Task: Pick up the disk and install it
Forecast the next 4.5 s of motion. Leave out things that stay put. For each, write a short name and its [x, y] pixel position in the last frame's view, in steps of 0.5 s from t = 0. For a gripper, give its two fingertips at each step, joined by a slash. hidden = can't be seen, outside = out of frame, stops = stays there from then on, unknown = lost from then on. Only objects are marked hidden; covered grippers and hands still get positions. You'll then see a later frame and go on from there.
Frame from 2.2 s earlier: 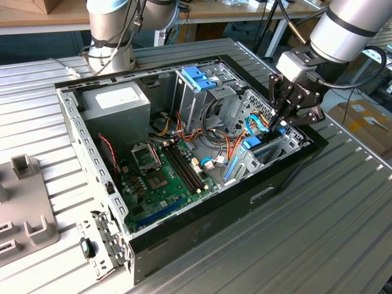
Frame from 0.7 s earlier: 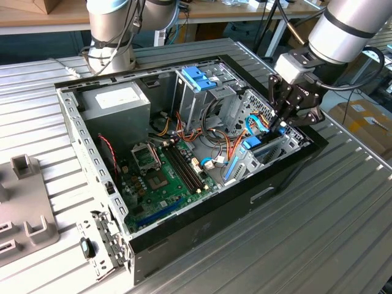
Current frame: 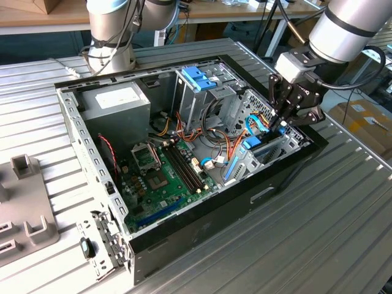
gripper: [274, 124]/[276, 127] [274, 124]/[275, 126] [273, 125]/[275, 127] [273, 126]/[274, 128] [272, 127]/[274, 129] [272, 127]/[274, 129] [272, 127]/[274, 129] [269, 123]/[277, 132] [271, 120]/[279, 129] [276, 112]/[285, 121]

